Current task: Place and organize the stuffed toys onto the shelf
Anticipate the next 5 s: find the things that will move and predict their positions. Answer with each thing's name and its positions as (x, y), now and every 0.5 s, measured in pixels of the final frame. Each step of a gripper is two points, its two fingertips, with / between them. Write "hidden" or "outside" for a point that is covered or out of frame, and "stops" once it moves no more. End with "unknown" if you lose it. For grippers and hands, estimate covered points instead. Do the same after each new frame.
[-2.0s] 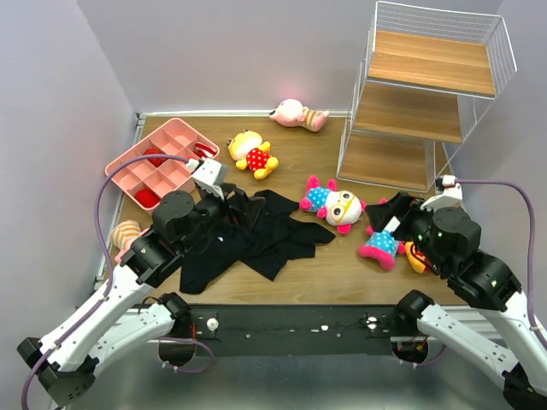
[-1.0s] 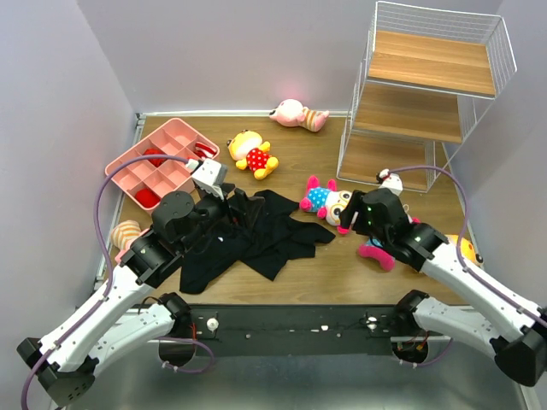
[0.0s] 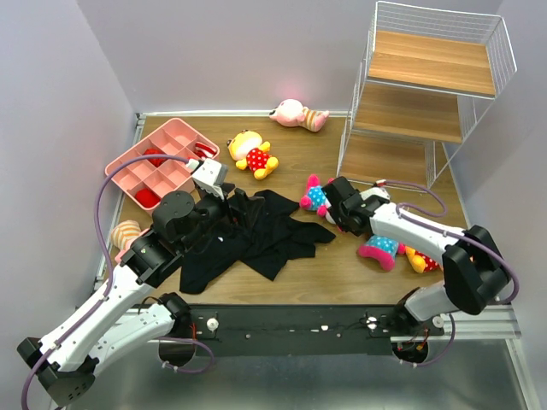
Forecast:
pink and white panda plush in blue dotted shirt: (332, 205) (332, 205) (324, 203) (311, 201) (299, 219) (309, 200) (315, 166) (318, 158) (342, 158) (457, 87) (430, 56)
robot's left gripper: (236, 185)/(263, 198) (236, 185)/(263, 198) (236, 186)/(263, 198) (245, 176)/(272, 192) (286, 201)/(300, 217) (301, 192)/(301, 192) (302, 156)/(302, 156) (305, 151)/(305, 151) (291, 155)/(309, 151) (241, 156)/(268, 157) (223, 182)/(253, 187)
robot's right gripper: (335, 211)/(339, 217) (346, 198)/(356, 207) (344, 208)/(345, 210) (329, 200)/(329, 200) (316, 214)/(316, 214) (331, 203)/(344, 195) (333, 201)/(345, 192) (333, 193)/(343, 185) (351, 176)/(351, 176) (439, 111)/(439, 111) (418, 67)/(418, 67)

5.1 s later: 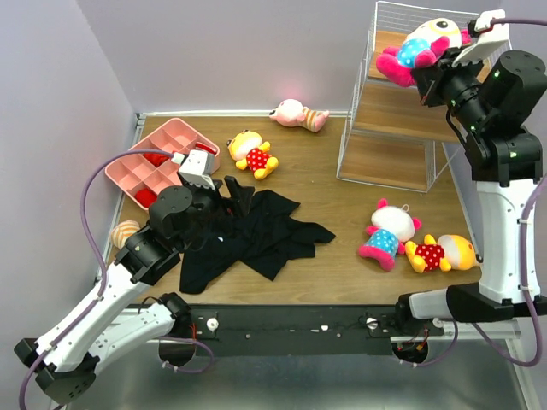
pink and white panda plush in blue dotted shirt: (425, 50) (409, 51) (404, 44) (405, 39) (411, 40) stops
pink and white panda plush in blue dotted shirt: (390, 233) (390, 233) (390, 233) (390, 233) (390, 233) (390, 233) (390, 233) (385, 232) (321, 226) (315, 236) (309, 229)
robot's left gripper: (223, 181)/(253, 187) (226, 181)/(255, 188) (228, 182)/(257, 189) (229, 182)/(258, 189) (231, 183)/(260, 189) (231, 182)/(260, 189) (231, 183)/(260, 190) (233, 184)/(261, 191) (253, 190)/(277, 204) (279, 203)/(295, 223) (295, 220)/(295, 222)
robot's right gripper: (415, 69)/(415, 69) (406, 71)/(406, 71) (407, 64)/(415, 62) (406, 64)/(424, 62) (420, 99)/(439, 103) (406, 193)/(418, 200) (375, 230)/(388, 238) (376, 237)/(376, 237) (334, 230)/(334, 230) (332, 236)/(332, 236) (333, 237)/(333, 237)

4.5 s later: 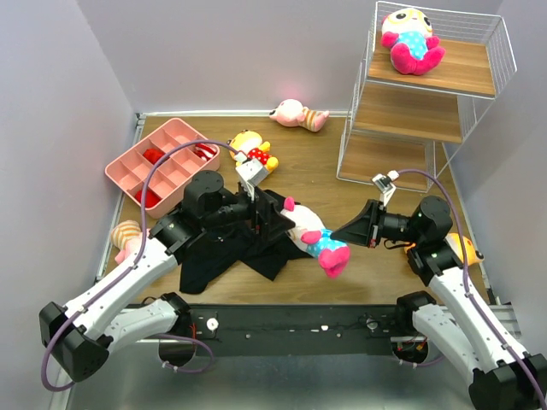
pink and white panda plush in blue dotted shirt: (315, 236) (309, 229) (303, 223) (297, 217) (296, 218) (295, 219) (363, 127) (449, 44) (515, 18) (492, 30) (477, 41)
robot's left gripper: (279, 203)/(295, 223) (295, 220)/(295, 222) (290, 207)/(290, 207) (281, 199)/(281, 199) (273, 201)/(273, 201) (268, 202)/(283, 204) (224, 167)/(254, 168) (209, 198)/(239, 200) stops
robot's right gripper: (332, 236)/(332, 236) (333, 237)/(333, 237) (343, 222)/(351, 212) (322, 224)/(336, 210) (307, 233)/(324, 217) (321, 220)/(321, 220) (361, 155)/(361, 155) (535, 33)/(535, 33) outside (500, 46)/(500, 46) (493, 58)/(493, 58)

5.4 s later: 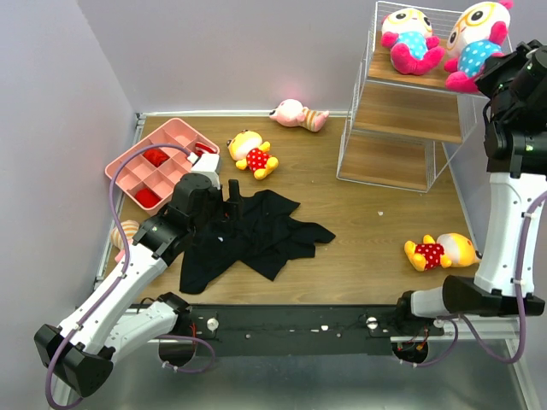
pink and white panda plush in blue dotted shirt: (476, 44) (466, 45) (463, 46) (474, 49) stops
yellow frog plush in red dotted shirt: (443, 252) (443, 252) (443, 252) (443, 252) (443, 252) (443, 252) (443, 252) (441, 252) (433, 232) (404, 190) (397, 161)
robot's right gripper: (492, 60)/(492, 60) (478, 60)/(480, 62) (472, 52)/(484, 69) (488, 59)/(504, 81) (436, 132)/(452, 143) (412, 196)/(422, 211) (433, 238)/(437, 257) (430, 253)/(432, 274) (426, 242)/(426, 242) (403, 209)/(403, 209) (396, 183)/(396, 183)

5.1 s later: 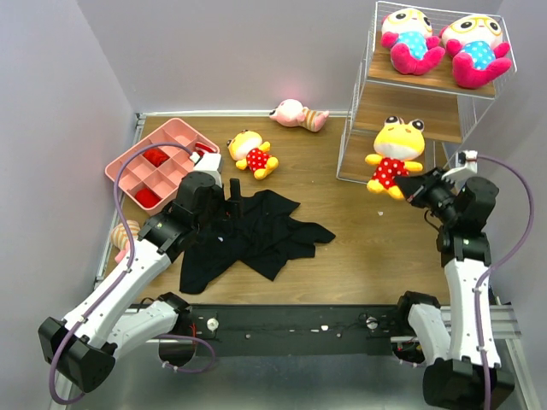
yellow frog plush in red dotted shirt: (396, 157) (403, 130) (395, 116) (391, 112) (385, 108) (382, 105) (382, 105) (382, 103) stops
robot's left gripper: (212, 199)/(241, 202) (214, 200)/(243, 202) (214, 199)/(243, 202) (215, 199)/(244, 202) (215, 199)/(244, 202) (216, 199)/(245, 203) (216, 199)/(245, 202) (216, 199)/(245, 203) (222, 199)/(250, 200) (237, 150)/(263, 147) (241, 161)/(260, 158)
robot's right gripper: (397, 178)/(397, 178) (401, 151)/(401, 151) (396, 131)/(396, 131) (390, 126)/(390, 126) (386, 118)/(390, 122) (396, 110)/(404, 122) (392, 136)/(396, 142) (376, 130)/(380, 135) (376, 121)/(380, 126) (374, 136)/(382, 144) (365, 181)/(374, 186)

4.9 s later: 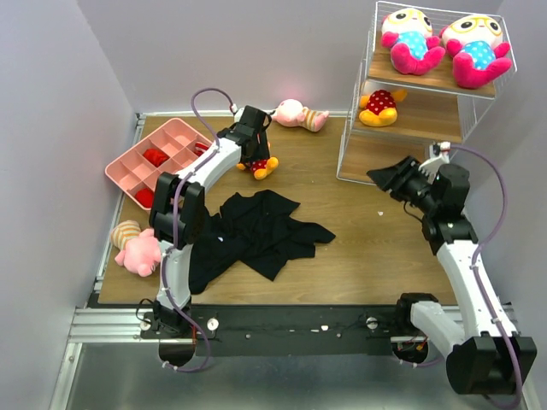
yellow frog plush in red dotted shirt: (252, 154) (255, 155) (267, 142) (270, 175) (275, 183) (275, 182) (300, 195) (370, 183) (416, 164) (435, 146) (438, 132)
robot's left gripper: (238, 161)/(259, 157) (258, 161)/(258, 161) (269, 148)/(269, 148) (264, 188)/(264, 188) (273, 190)/(273, 190) (274, 189)/(274, 189) (264, 185)/(284, 185) (260, 184)/(281, 183) stops
robot's right gripper: (369, 171)/(377, 177) (363, 193)/(372, 194) (355, 208)/(364, 208) (329, 216)/(340, 215) (293, 199)/(309, 194) (282, 194)/(293, 191) (306, 200)/(306, 200) (379, 191)/(379, 191) (423, 172)/(423, 172) (437, 149)/(437, 149) (441, 138)/(441, 138)

